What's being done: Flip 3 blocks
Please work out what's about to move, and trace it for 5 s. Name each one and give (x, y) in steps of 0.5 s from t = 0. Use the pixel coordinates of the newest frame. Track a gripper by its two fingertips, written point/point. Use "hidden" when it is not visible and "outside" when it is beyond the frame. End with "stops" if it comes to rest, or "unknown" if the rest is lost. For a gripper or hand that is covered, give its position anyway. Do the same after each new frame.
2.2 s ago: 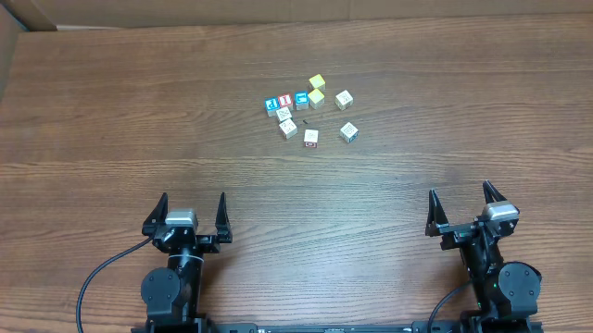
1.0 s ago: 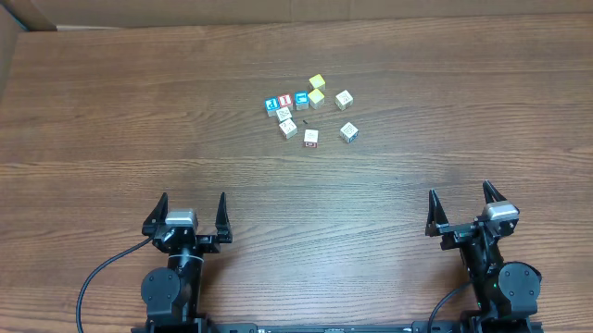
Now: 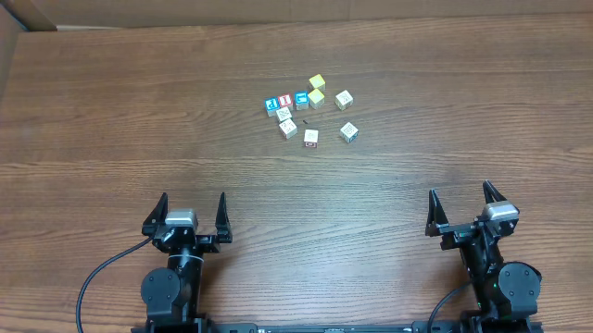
robot's left gripper: (169, 196)/(219, 195) (172, 195)/(221, 195) (184, 197)/(232, 201) (176, 178)/(228, 184) (181, 115)/(209, 117) (157, 118)/(209, 114) (154, 119)/(206, 114) stops
robot's right gripper: (432, 191)/(482, 182) (432, 191)/(482, 182) (432, 191)/(482, 182) (432, 191)/(482, 183) (432, 191)/(482, 182) (432, 191)/(482, 182) (432, 191)/(482, 182) (433, 190)/(483, 182) (423, 194)/(468, 180) (449, 134)/(500, 127) (420, 78)/(454, 89)

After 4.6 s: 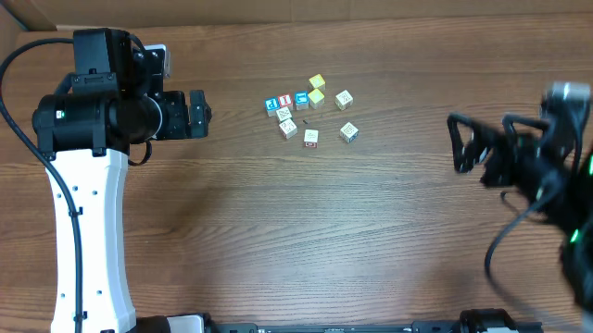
robot's right gripper: (450, 117)/(501, 117) (414, 83)/(431, 89) (315, 118)/(350, 120) (298, 134)/(329, 134) (306, 138)/(322, 138) (315, 143)/(328, 143) (305, 169)/(319, 168) (302, 213)/(314, 212) (309, 209)/(320, 210) (301, 209)/(331, 210) (307, 204)/(329, 205)

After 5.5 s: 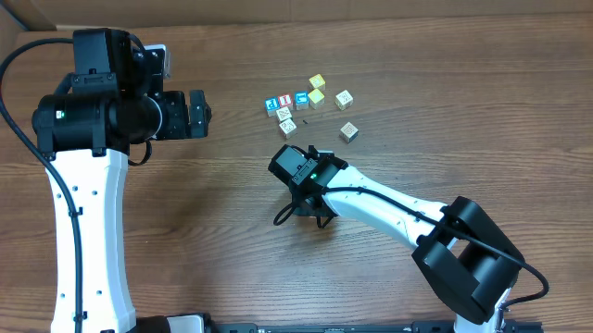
white block with blue side: (349, 132) (349, 132) (349, 132) (349, 134) (349, 136) hidden hidden hidden hidden (360, 181) (343, 205)
robot's right gripper: (310, 203)/(325, 204) (312, 207)/(328, 208) (309, 206)/(325, 206) (305, 177)/(328, 176) (341, 112)/(369, 108) (335, 133)/(358, 121) (340, 139)/(357, 129) (349, 138)/(360, 134) (367, 138)/(380, 138) (341, 195)/(380, 191) (340, 194)/(376, 190)

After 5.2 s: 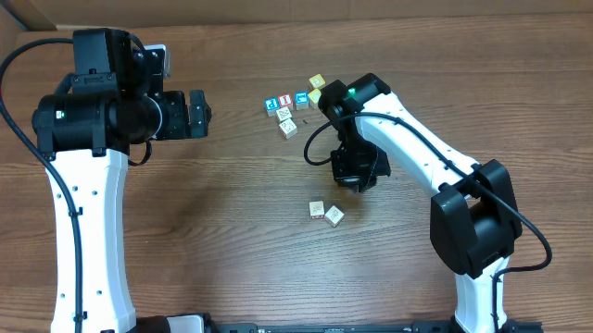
white block with blue side: (335, 216) (335, 216) (335, 216) (335, 216) hidden hidden hidden hidden hidden hidden (356, 221)
robot's right gripper: (358, 193)/(359, 193) (359, 195)/(359, 195) (352, 200)/(366, 198) (334, 216)/(358, 203) (329, 227)/(344, 215) (332, 228)/(345, 217) (335, 223)/(347, 214) (344, 210)/(368, 199) (342, 203)/(361, 194) (352, 212)/(360, 208) (346, 214)/(358, 212)

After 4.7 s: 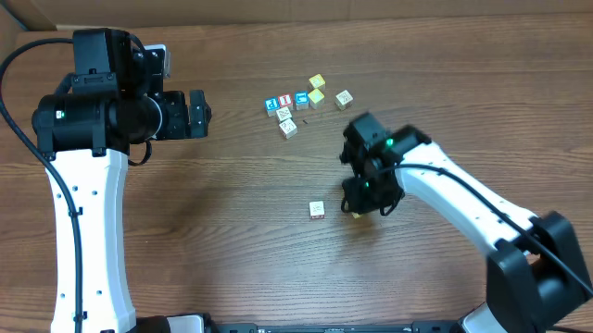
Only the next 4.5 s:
white block with blue side: (358, 211) (355, 228) (345, 257) (345, 257) hidden hidden hidden (338, 220) hidden hidden
robot's right gripper: (354, 207)/(362, 205) (348, 225)/(362, 224) (335, 226)/(371, 224) (350, 258)/(350, 258) (339, 285)/(339, 285) (348, 269)/(352, 268) (347, 244)/(357, 243) (347, 235)/(360, 235) (338, 235)/(347, 236) (327, 221)/(334, 223)

